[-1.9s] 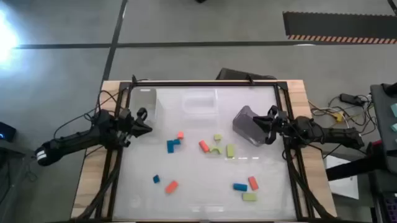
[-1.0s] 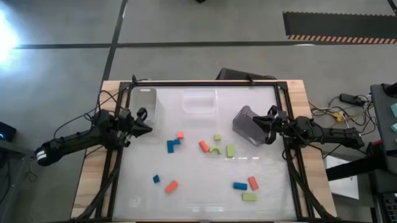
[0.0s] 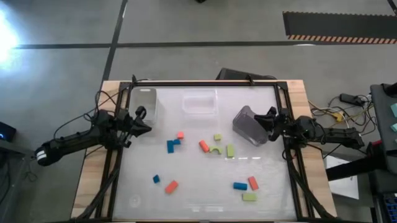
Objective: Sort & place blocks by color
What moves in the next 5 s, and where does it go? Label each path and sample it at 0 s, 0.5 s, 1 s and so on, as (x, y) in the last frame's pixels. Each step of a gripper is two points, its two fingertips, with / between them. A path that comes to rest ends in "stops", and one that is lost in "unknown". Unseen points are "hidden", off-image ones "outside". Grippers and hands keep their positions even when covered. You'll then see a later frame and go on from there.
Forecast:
robot's left gripper: (154, 130)/(154, 130) (126, 123)/(126, 123) (130, 102)/(130, 102) (160, 97)/(160, 97) (172, 109)/(172, 109) (177, 107)/(177, 107) (176, 92)/(176, 92) (173, 86)/(173, 86) (169, 80)/(169, 80) stops
robot's right gripper: (251, 119)/(251, 118) (254, 116)/(254, 115) (263, 98)/(263, 98) (252, 93)/(253, 93) (243, 94)/(243, 94) (226, 99)/(227, 99) (212, 118)/(213, 118) (210, 137)/(211, 136) (208, 143)/(210, 142) (203, 147)/(208, 143) (199, 150)/(206, 144)

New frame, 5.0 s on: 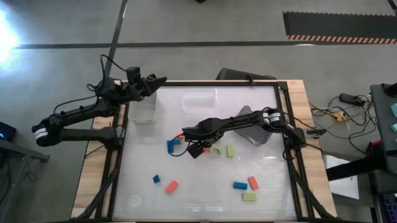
red cylinder block: (203, 146) (203, 147) (201, 143) (208, 136) (226, 127) (244, 123) (254, 125) (253, 127) (249, 131) (247, 133) (247, 133)
robot's left gripper: (167, 79)/(167, 79) (167, 78)/(167, 78) (167, 78)/(167, 78) (168, 79)/(168, 79) (169, 78)/(169, 78) (171, 77)/(171, 77) (176, 78)/(176, 78) (176, 78)/(176, 78) (178, 79)/(178, 79) (177, 113)/(177, 113) (165, 158)/(165, 158)
robot's right gripper: (199, 150)/(206, 144) (198, 148)/(202, 145) (194, 146)/(197, 143) (203, 136)/(206, 132) (218, 129)/(220, 125) (240, 123)/(242, 120) (247, 127)/(249, 124) (246, 129)/(249, 125) (245, 126)/(250, 121) (237, 110)/(241, 106) (233, 104)/(237, 100)

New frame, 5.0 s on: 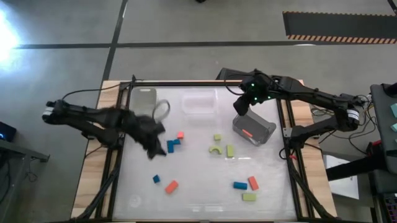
robot's left gripper: (165, 158)/(165, 158) (151, 187)/(151, 187) (151, 183)/(152, 188) (154, 174)/(155, 183) (155, 175)/(157, 183) (156, 173)/(158, 181) (156, 174)/(157, 179) (157, 155)/(160, 159) (152, 107)/(156, 108) (143, 103)/(147, 103) (142, 105)/(148, 106)

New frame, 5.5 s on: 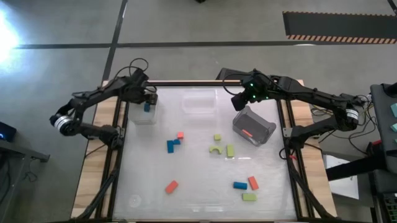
robot's left gripper: (144, 102)/(151, 103) (155, 105)/(161, 105) (172, 119)/(177, 123) (176, 139)/(179, 145) (170, 156)/(171, 164) (164, 179)/(166, 186) (171, 186)/(174, 194) (170, 183)/(174, 191) (170, 181)/(174, 188) stops

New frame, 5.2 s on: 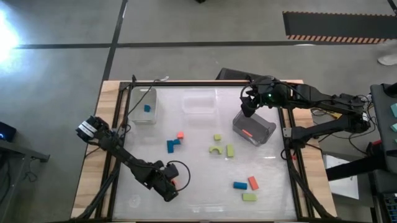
red rectangular block: (171, 185) (173, 180) (186, 141) (194, 114) (196, 111) (199, 110) (200, 109) (204, 109) (214, 114) hidden hidden
robot's left gripper: (170, 180)/(173, 184) (173, 178)/(175, 182) (190, 140)/(191, 144) (195, 106)/(196, 110) (195, 104)/(196, 108) (199, 105)/(199, 109) (198, 102)/(199, 109) (194, 102)/(196, 109) (188, 95)/(189, 101) stops
robot's right gripper: (240, 98)/(245, 93) (238, 102)/(243, 97) (222, 126)/(223, 119) (206, 124)/(205, 117) (199, 117)/(198, 106) (195, 117)/(193, 108) (196, 113)/(195, 108) (200, 114)/(199, 110) (226, 123)/(228, 119) (252, 129)/(254, 125) (256, 130)/(258, 126)

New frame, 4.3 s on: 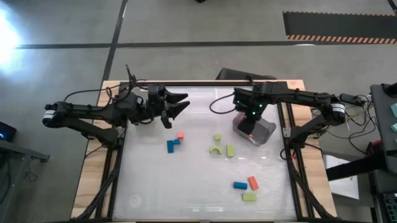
robot's left gripper: (188, 95)/(189, 101) (188, 94)/(189, 101) (188, 94)/(189, 100) (187, 93)/(189, 99) (188, 98)/(191, 104) (182, 117)/(186, 123) (186, 126)/(189, 131) (180, 110)/(184, 116) (180, 108)/(184, 113) stops
robot's right gripper: (246, 127)/(248, 124) (255, 129)/(257, 125) (258, 132)/(260, 128) (252, 132)/(254, 128) (246, 126)/(251, 120) (232, 114)/(237, 109) (215, 114)/(220, 111) (210, 127)/(214, 124) (212, 133)/(218, 129) stops

